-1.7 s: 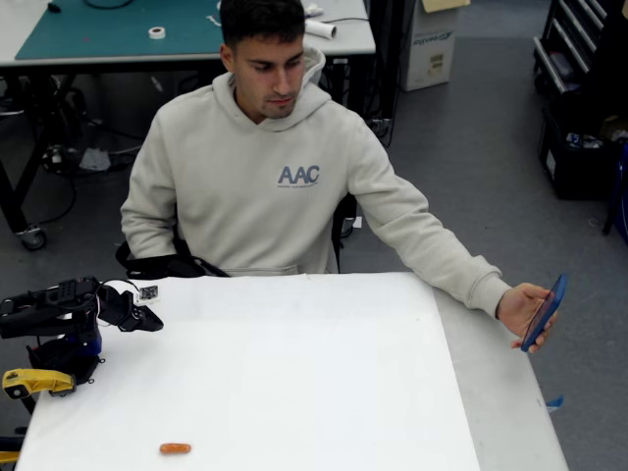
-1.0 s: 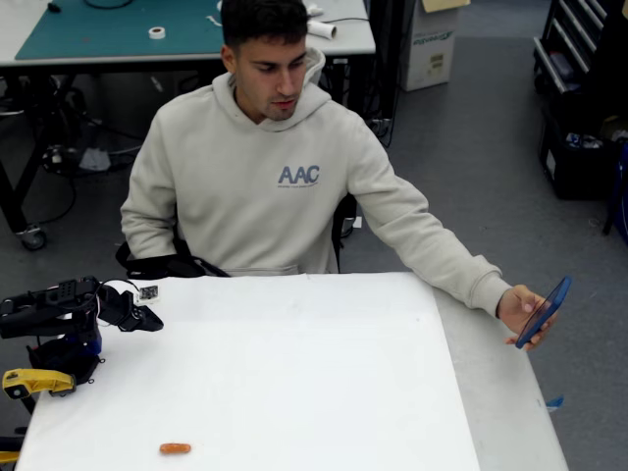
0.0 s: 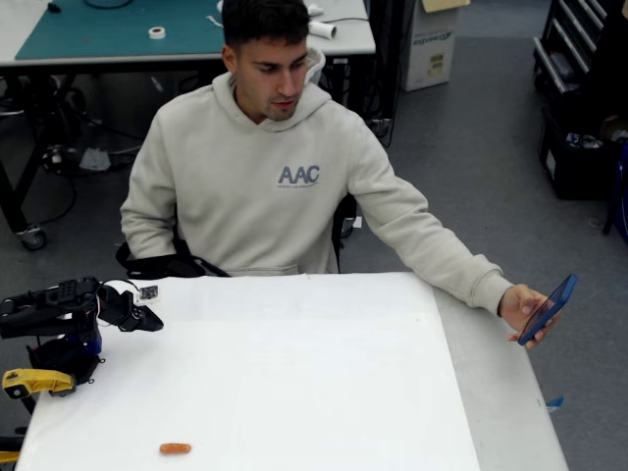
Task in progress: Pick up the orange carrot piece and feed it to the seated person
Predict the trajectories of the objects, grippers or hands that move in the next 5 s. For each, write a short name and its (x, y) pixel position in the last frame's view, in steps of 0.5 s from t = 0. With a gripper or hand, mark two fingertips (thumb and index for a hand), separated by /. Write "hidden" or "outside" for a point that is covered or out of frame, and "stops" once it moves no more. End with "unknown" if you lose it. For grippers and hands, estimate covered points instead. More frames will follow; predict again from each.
person's hand: (526, 312)/(562, 312) (526, 314)/(562, 312) (525, 315)/(562, 313) (525, 318)/(561, 312) (524, 320)/(561, 310) (525, 323)/(561, 311) (523, 323)/(560, 311) (524, 323)/(561, 310) (523, 323)/(561, 309) (527, 310)/(561, 309) (532, 292)/(561, 309)
gripper: (164, 326)/(164, 327) (164, 326)/(164, 327) (164, 326)/(164, 327) (165, 325)/(165, 325) (184, 315)/(184, 315) (197, 347)/(197, 347) (192, 387)/(192, 387) (181, 420)/(181, 420) (180, 434)/(180, 434) (178, 438)/(169, 454) (177, 441)/(168, 457)

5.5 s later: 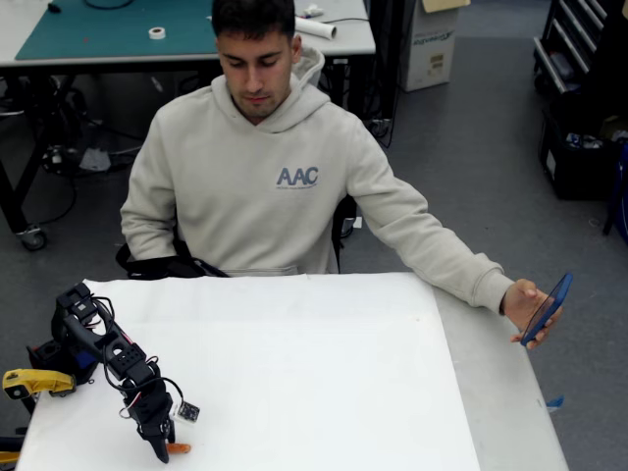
orange carrot piece: (176, 448) (176, 448) (204, 426) (238, 383) (247, 268) (232, 190) (224, 149) (233, 143) (219, 131) stops
gripper: (176, 445)/(168, 461) (176, 445)/(173, 450) (189, 447)/(186, 452) (239, 389)/(237, 393) (256, 267)/(254, 269) (234, 190)/(233, 191) (232, 147)/(230, 145) (240, 144)/(238, 140) (225, 129)/(223, 126) stops

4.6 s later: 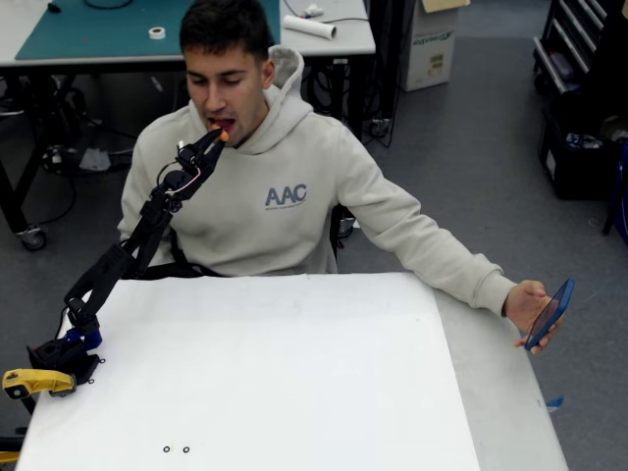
gripper: (227, 131)/(225, 128) (228, 132)/(225, 129) (226, 131)/(224, 128) (227, 131)/(221, 123) (241, 141)/(235, 134) (241, 143)/(241, 142) (271, 178)/(271, 178) (262, 207)/(262, 207) (230, 234)/(230, 234) (202, 248)/(202, 248) (175, 255)/(175, 255)

